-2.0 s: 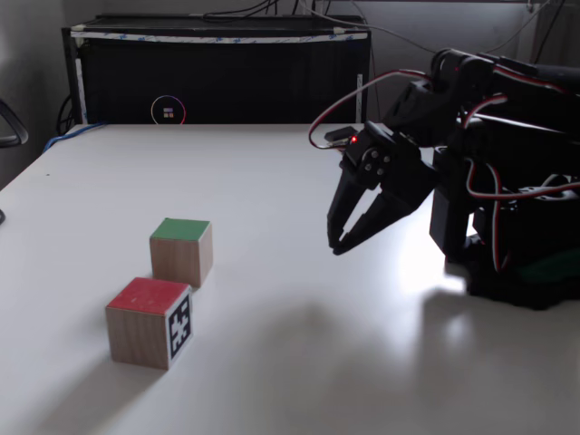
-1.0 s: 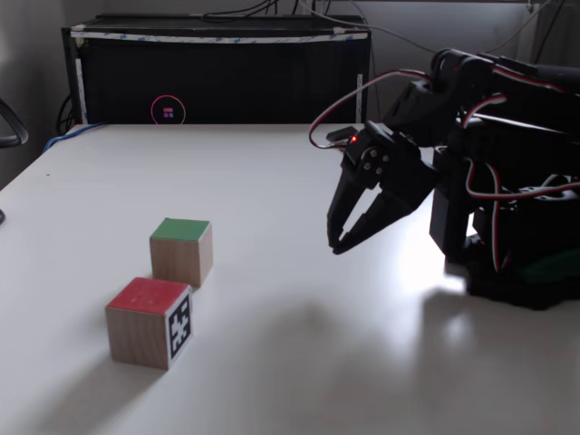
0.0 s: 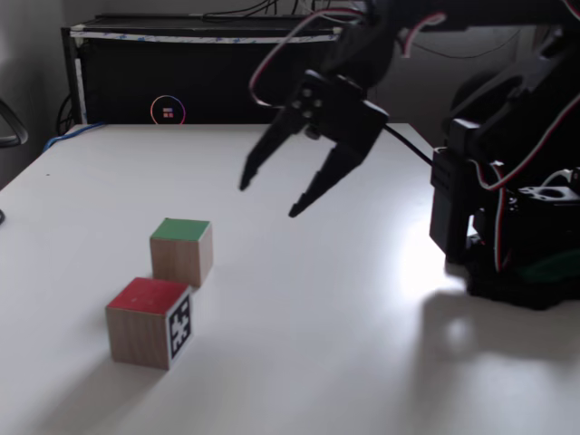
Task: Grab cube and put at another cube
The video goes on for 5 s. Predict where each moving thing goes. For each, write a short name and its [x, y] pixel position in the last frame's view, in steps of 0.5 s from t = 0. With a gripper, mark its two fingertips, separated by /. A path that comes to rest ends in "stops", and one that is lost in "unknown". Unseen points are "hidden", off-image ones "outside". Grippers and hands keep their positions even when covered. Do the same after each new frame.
green-topped wooden cube: [182, 252] [182, 252] [182, 252] [182, 252] [182, 252] [182, 252] [175, 251] [167, 249] [158, 246] [157, 246] [152, 242]
gripper: [289, 217]/[250, 196] [245, 206]/[192, 179] [226, 198]/[170, 171] [214, 214]/[148, 191] [205, 229]/[137, 210] [203, 240]/[133, 221] [191, 243]/[122, 223] [183, 250]/[116, 230] [176, 248]/[114, 226] [176, 252]/[134, 236] [168, 245]/[133, 231]

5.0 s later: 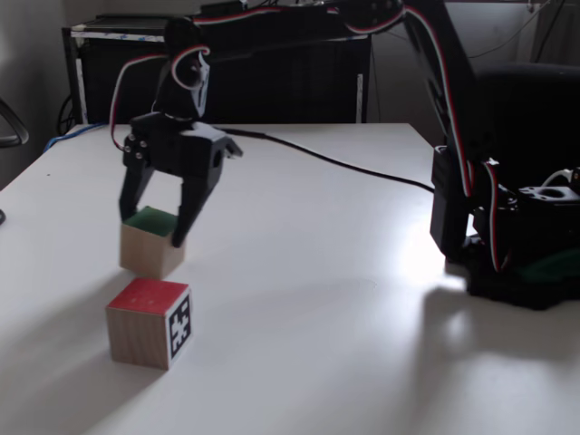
green-topped wooden cube: [152, 242] [155, 218] [150, 231] [144, 252] [146, 260] stops
gripper: [168, 245]/[133, 231] [180, 220]/[132, 202] [184, 233]/[127, 216] [175, 254]/[121, 240] [178, 257]/[122, 245] [191, 258]/[95, 242] [257, 155]/[183, 101] [286, 227]/[283, 225] [318, 247]/[318, 246] [339, 258]/[339, 258] [339, 258]/[339, 258]

